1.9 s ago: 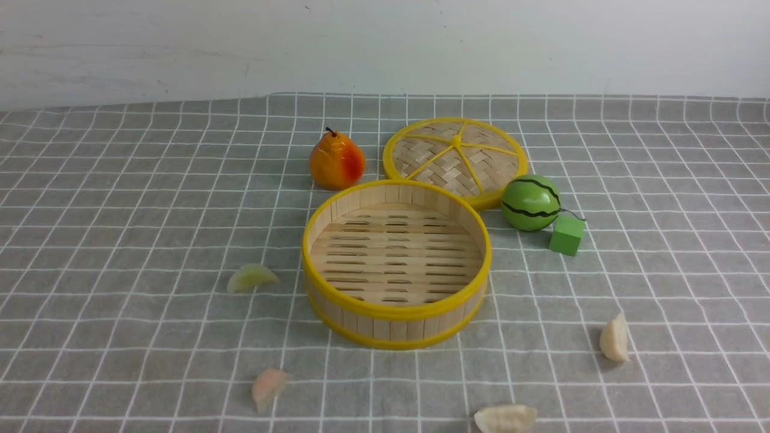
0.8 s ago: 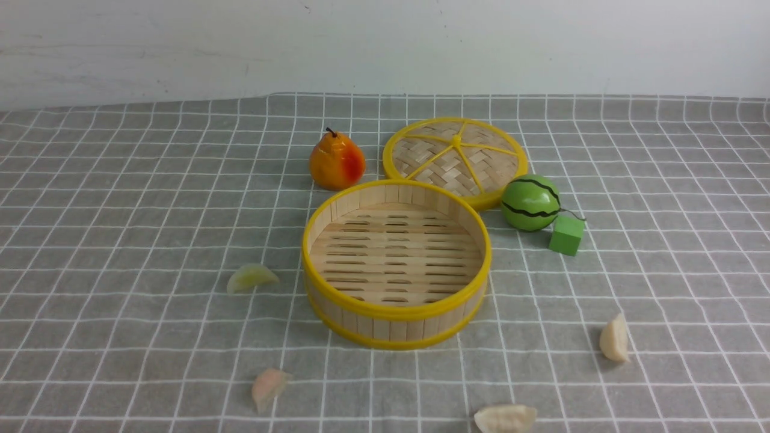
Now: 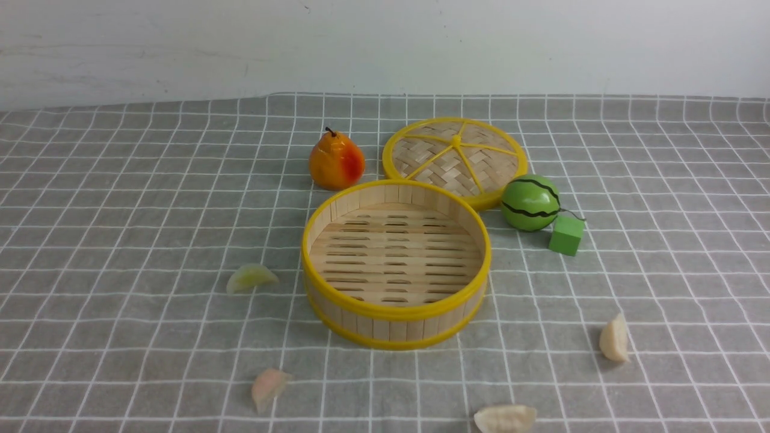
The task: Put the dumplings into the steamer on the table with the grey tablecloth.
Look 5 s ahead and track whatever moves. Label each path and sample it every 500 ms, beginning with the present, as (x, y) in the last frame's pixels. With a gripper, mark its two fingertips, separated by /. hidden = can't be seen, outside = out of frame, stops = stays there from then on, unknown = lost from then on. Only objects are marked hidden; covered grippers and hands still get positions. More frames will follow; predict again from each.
green dumpling: (251, 279) (251, 279) (251, 279) (251, 279) (251, 279) (251, 279) (251, 279) (254, 287) (294, 212) (417, 227) (419, 239)
robot's left gripper: outside outside outside (65, 329)/(65, 329) (167, 293)/(167, 293) (204, 239)/(232, 252) (252, 262)/(282, 283) (259, 278)/(273, 286) (297, 200)/(315, 206) (418, 217)/(436, 219) (410, 225)/(440, 231)
robot's right gripper: outside outside outside outside (604, 383)/(604, 383) (587, 430)/(588, 428) (588, 431)/(588, 429) (592, 430)/(593, 427) outside outside outside

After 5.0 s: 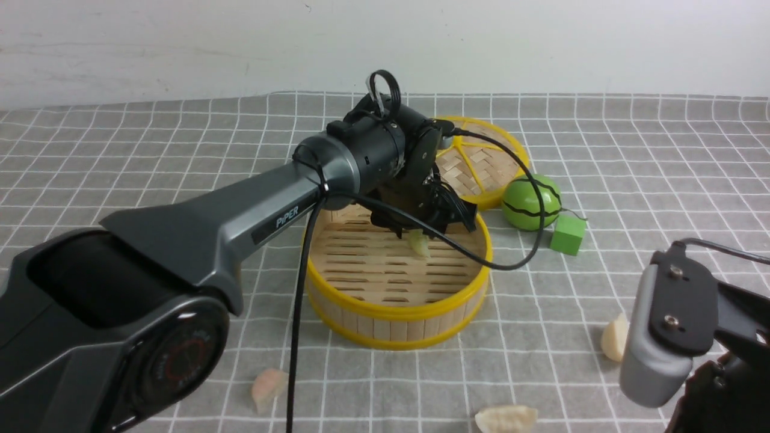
pink dumpling: (269, 388) (269, 388) (269, 388) (269, 388) (273, 393) hidden (362, 241) (364, 243) (366, 247) stops
robot's left gripper: (410, 225)/(440, 231) (368, 116)/(415, 128) (235, 270)/(287, 292) (259, 364)/(303, 384) (265, 384)/(305, 404) (278, 385)/(297, 394) (310, 276)/(328, 280) (355, 228)/(370, 229) (355, 240)/(377, 243) (301, 102)/(332, 105) (211, 146)/(211, 146)
robot's right gripper: outside outside outside outside outside outside outside outside outside (603, 427)/(606, 409) (598, 379)/(598, 379)

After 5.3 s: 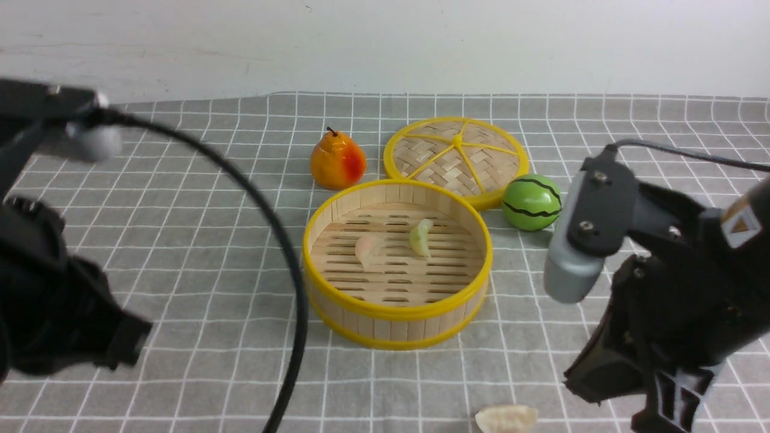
white dumpling: (505, 419) (505, 419) (505, 419) hidden (409, 281) (391, 283) (383, 282) (380, 280) stops
robot's left gripper: (126, 320)/(126, 320) outside outside outside outside outside outside (109, 426)/(112, 427) (198, 314)/(202, 315) (201, 338)/(205, 339) (197, 340)/(202, 342)
robot's right gripper: (581, 382)/(581, 381) outside/(502, 388) outside/(496, 398) (512, 418)/(510, 388) (402, 286)/(422, 269) (378, 285)/(400, 273) (356, 257)/(399, 230) (469, 157)/(521, 128) (629, 329)/(688, 318) (590, 347)/(639, 341) (610, 349)/(634, 345)

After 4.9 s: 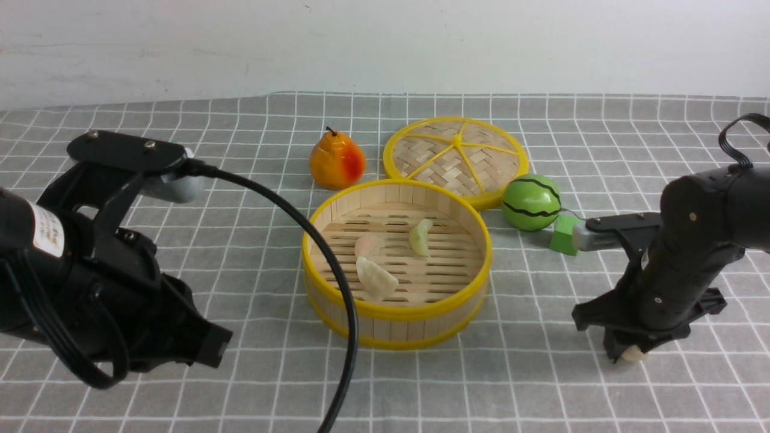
white dumpling: (626, 344) hidden (448, 269) (443, 271) stops
robot's left gripper: (197, 339)/(202, 341) (198, 340)/(204, 342) (161, 327)/(167, 330) (85, 392)/(91, 395) outside outside stops
robot's right gripper: (608, 349)/(632, 345) (514, 235)/(536, 225) (436, 276)/(456, 267) (428, 286)/(465, 271) (452, 218)/(469, 208) (554, 139)/(554, 139) (726, 218)/(727, 217) (748, 263)/(748, 263) outside outside outside

